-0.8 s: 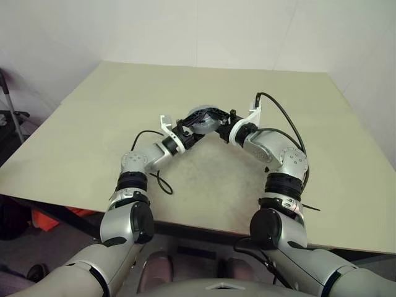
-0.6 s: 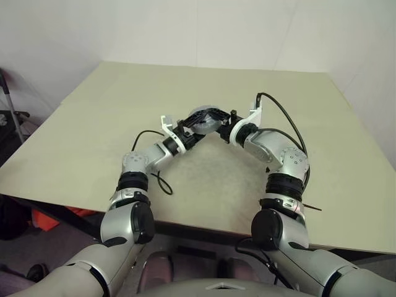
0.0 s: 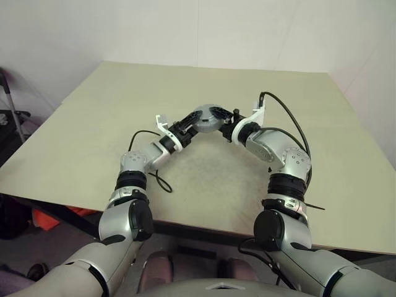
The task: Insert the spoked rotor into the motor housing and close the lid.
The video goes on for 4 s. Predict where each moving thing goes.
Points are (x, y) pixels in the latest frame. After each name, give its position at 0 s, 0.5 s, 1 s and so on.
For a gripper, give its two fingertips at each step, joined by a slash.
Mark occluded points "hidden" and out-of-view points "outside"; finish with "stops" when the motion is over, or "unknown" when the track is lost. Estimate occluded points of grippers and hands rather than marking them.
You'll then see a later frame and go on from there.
round grey motor housing: (208, 118) (208, 119) (190, 119) (140, 126) (127, 133) stops
left gripper: (202, 111)/(204, 125) (202, 112)/(204, 125) (182, 112)/(185, 125) (134, 120)/(137, 133) (121, 127)/(125, 139) (93, 119)/(94, 137) (186, 131)/(170, 122) (198, 145)/(183, 132) (200, 144)/(184, 131)
right gripper: (209, 108)/(210, 123) (208, 102)/(213, 124) (212, 99)/(217, 120) (215, 105)/(221, 124) (212, 110)/(219, 127) (209, 114)/(220, 129) (244, 127)/(263, 121) (248, 138)/(268, 132) (246, 139)/(266, 132)

